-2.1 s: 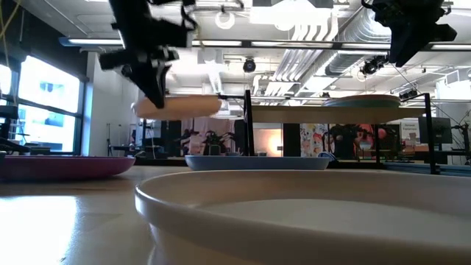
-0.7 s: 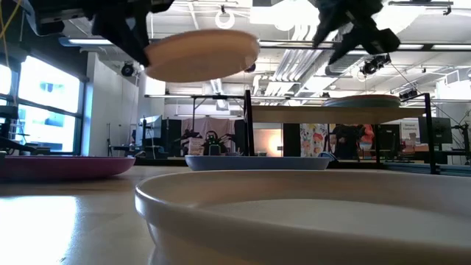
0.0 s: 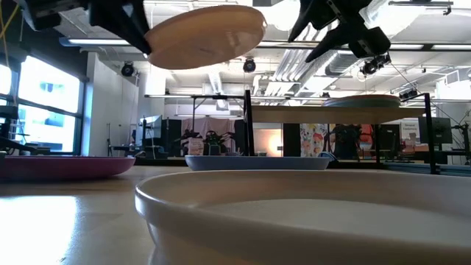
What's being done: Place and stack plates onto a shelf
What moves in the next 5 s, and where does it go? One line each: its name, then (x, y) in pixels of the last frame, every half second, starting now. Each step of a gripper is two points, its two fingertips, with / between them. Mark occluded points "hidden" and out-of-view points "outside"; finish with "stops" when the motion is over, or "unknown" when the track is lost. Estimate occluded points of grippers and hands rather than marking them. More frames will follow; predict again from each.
orange plate: (205, 38) (182, 53) (189, 64) (191, 62) (194, 60) (198, 56) (204, 51) (210, 45) (210, 43) (215, 45) (268, 44)
robot's left gripper: (152, 52)/(152, 52) (126, 65)/(126, 65) (141, 71)/(141, 72) (147, 68)/(147, 68) (147, 68)/(147, 69) (147, 69)/(147, 69) (167, 58)/(167, 58) (166, 60)/(166, 60) (170, 57)/(168, 59) (174, 51)/(168, 58) (171, 31)/(167, 39)
robot's right gripper: (292, 44)/(306, 60) (262, 0)/(273, 18) (261, 19)/(270, 31) (249, 51)/(260, 60) (248, 51)/(259, 60) (242, 30)/(252, 40) (244, 44)/(254, 53) (248, 45)/(250, 47) (248, 45)/(249, 45) (253, 46)/(254, 46) (303, 40)/(304, 40)

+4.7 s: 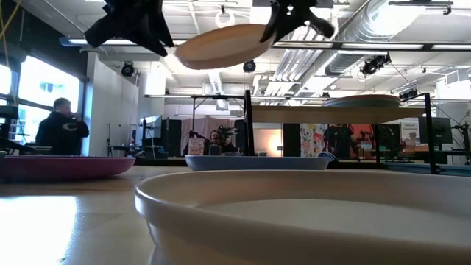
orange plate: (224, 46) (297, 43) (351, 47) (363, 72) (360, 87) (359, 93) (359, 93) (359, 92) (361, 92) stops
robot's left gripper: (173, 45)/(168, 53) (169, 29)/(167, 37) (170, 44)/(169, 51) (169, 57)/(169, 63) (168, 62)/(168, 67) (168, 66)/(167, 71) stops
robot's right gripper: (266, 45)/(266, 45) (335, 39)/(336, 39) (391, 36)/(392, 36) (393, 74)/(393, 74) (386, 90)/(386, 90) (380, 97)/(380, 97) (377, 95)/(382, 99) (374, 90)/(380, 96) (374, 88)/(381, 94) (381, 84)/(388, 90) (383, 82)/(390, 88)

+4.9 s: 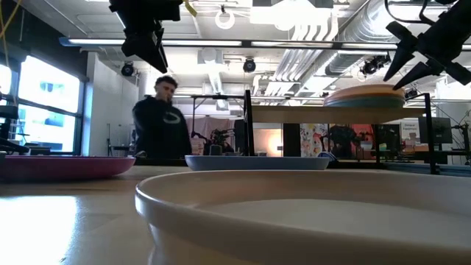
robot's left gripper: (168, 67)/(167, 72) (168, 67)/(167, 72) (168, 67)/(167, 72) (168, 67)/(167, 72) (167, 69)/(166, 74) (167, 73)/(166, 77) (164, 81)/(164, 80) (155, 74)/(154, 67) (143, 65)/(142, 56) (141, 63)/(143, 53) (144, 65)/(149, 55)
robot's right gripper: (384, 83)/(392, 89) (379, 78)/(386, 85) (380, 80)/(387, 86) (372, 73)/(378, 80) (368, 90)/(376, 96) (371, 91)/(378, 97) (347, 66)/(353, 74) (331, 30)/(337, 42) (322, 10)/(328, 28) (345, 10)/(350, 33) (362, 99)/(365, 113)

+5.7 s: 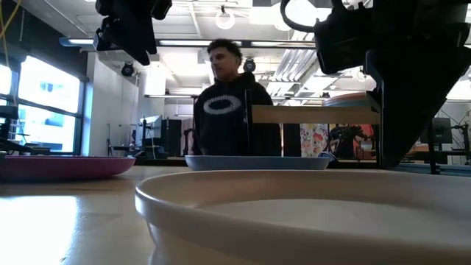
cream plate: (346, 225) (346, 225) (349, 224) (381, 225) (380, 203) (367, 137) (354, 68) (334, 46) (317, 48) (306, 47) (320, 47)
robot's left gripper: (148, 64)/(154, 55) (148, 64)/(153, 55) (148, 64)/(154, 55) (149, 65)/(154, 56) (148, 71)/(154, 64) (145, 80)/(151, 73) (156, 75)/(163, 66) (165, 70)/(171, 60) stops
robot's right gripper: (388, 161)/(387, 167) (387, 176)/(386, 180) (393, 193)/(391, 195) (393, 193)/(393, 194) (379, 161)/(379, 161) (343, 100)/(343, 100) (362, 73)/(362, 73) (349, 64)/(349, 64) (352, 63)/(352, 63) (344, 59)/(344, 59) (357, 52)/(357, 52)

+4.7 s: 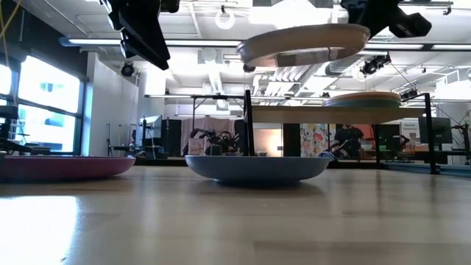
cream plate: (303, 46) (332, 49) (361, 62) (358, 78) (358, 82) (358, 87) (358, 90) stops
robot's left gripper: (167, 68)/(168, 61) (167, 68)/(168, 61) (172, 73)/(174, 66) stops
robot's right gripper: (346, 55)/(346, 55) (370, 50)/(370, 50) (398, 58)/(398, 58) (393, 76)/(393, 76) (394, 88)/(394, 88) (393, 89)/(393, 89) (393, 90)/(393, 90) (392, 90)/(392, 90) (392, 90)/(393, 90) (391, 90)/(391, 90) (388, 89)/(388, 89)

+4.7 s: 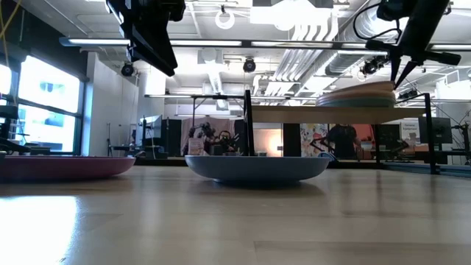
robot's right gripper: (391, 89)/(391, 89) (386, 88)/(386, 88) (389, 89)/(389, 89) (389, 92)/(389, 92) (390, 95)/(390, 95) (383, 93)/(394, 95) (388, 84)/(406, 88) (398, 88)/(412, 89) (394, 93)/(407, 93) stops

